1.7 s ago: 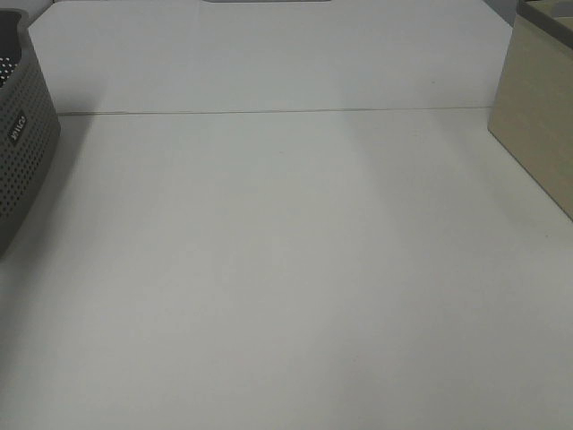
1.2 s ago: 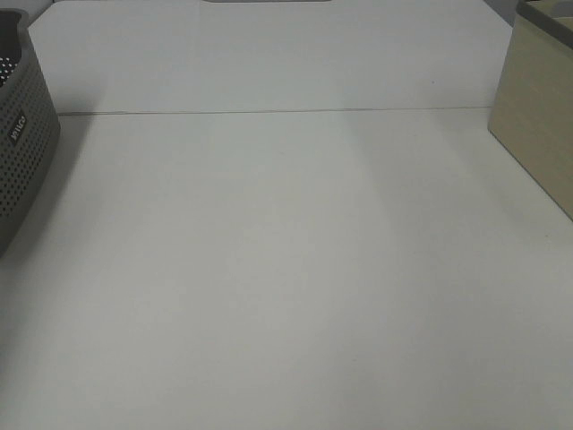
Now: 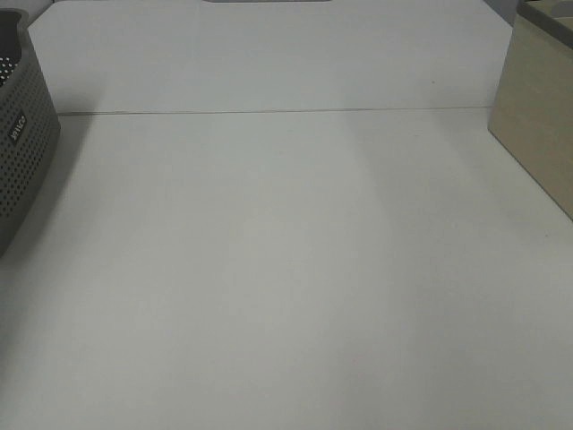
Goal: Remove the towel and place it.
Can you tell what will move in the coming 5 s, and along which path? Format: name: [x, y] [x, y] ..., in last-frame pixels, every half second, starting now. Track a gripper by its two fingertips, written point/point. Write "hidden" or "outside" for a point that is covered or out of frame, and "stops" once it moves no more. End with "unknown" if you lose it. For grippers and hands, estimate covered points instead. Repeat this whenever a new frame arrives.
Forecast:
blue towel: hidden hidden hidden hidden hidden [43, 63] [73, 68] [120, 77] [124, 83] [125, 83] [133, 84]
right gripper: outside outside outside outside outside outside [476, 191]/[521, 138] [366, 163]/[381, 117] [295, 143]/[303, 111] [239, 152]/[248, 114] [207, 159]/[214, 124]

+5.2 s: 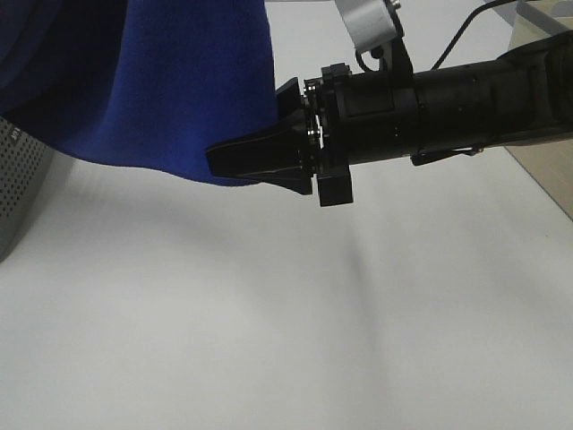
blue towel: [141, 86] [148, 96] [150, 100] [159, 99] [178, 95] [209, 58] [262, 71] [274, 85] [272, 93] [277, 84] [266, 67]
right gripper: [208, 161]/[213, 131] [207, 152]/[213, 139] [215, 183]/[218, 169] [244, 166]/[247, 157] [285, 154]/[287, 145] [378, 37]/[378, 30] outside outside outside outside outside

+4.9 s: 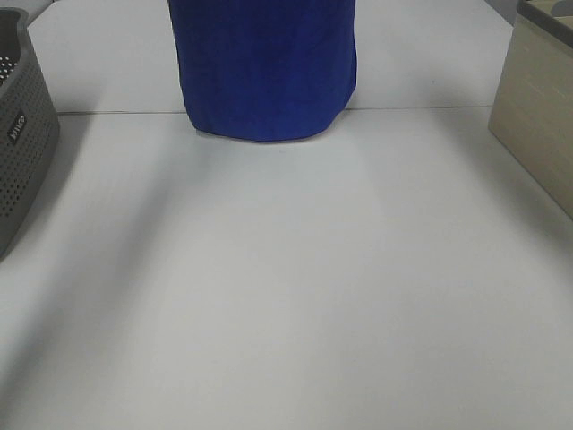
blue towel: [264, 66] [277, 69] [281, 65] [289, 75] [275, 80] [255, 82] [278, 111] [282, 216] [288, 281] [291, 291] [294, 301]
left gripper: outside outside outside outside outside outside [5, 31]/[7, 22] [14, 221]/[16, 209] [14, 373]/[16, 360] outside outside
right gripper: outside outside outside outside outside outside [509, 38]/[509, 27] [534, 182]/[532, 169] [528, 357]/[525, 344] outside outside

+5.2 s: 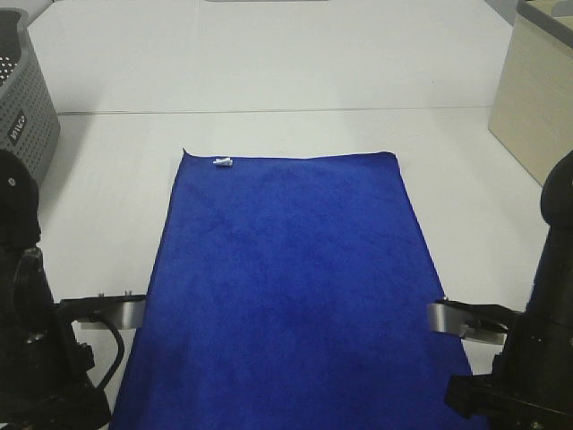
left gripper: outside outside outside outside outside outside [67, 428]/[113, 428] [67, 294]/[117, 301] [74, 171]/[127, 178] [89, 147]/[140, 148] [109, 163]/[152, 160]
right gripper: outside outside outside outside outside outside [441, 331]/[494, 331] [465, 226]/[519, 236] [472, 120]/[527, 136] [448, 89]/[502, 103] [419, 118]/[466, 128]

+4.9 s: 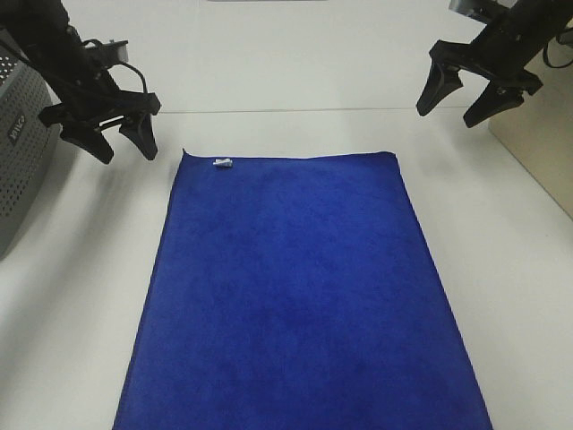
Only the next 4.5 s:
blue towel: [297, 306] [297, 306] [297, 306] [297, 306] [297, 306] [297, 307] [297, 307] [298, 306] [300, 301] [303, 296]
left gripper: [107, 162]/[151, 159] [116, 170]/[158, 167] [125, 176]/[166, 174] [139, 176]/[179, 172] [153, 176]/[192, 170] [173, 175]/[211, 169] [197, 173]/[232, 170] [201, 172]/[229, 168] [206, 162]/[225, 159] [211, 152]/[221, 150]
right gripper: [422, 114]/[468, 125] [403, 145]/[449, 151] [385, 172]/[431, 174] [374, 168]/[419, 171] [362, 165]/[407, 169] [356, 163]/[398, 167] [363, 164]/[393, 166] [371, 160]/[388, 161] [373, 144]/[385, 145] [375, 128]/[383, 128]

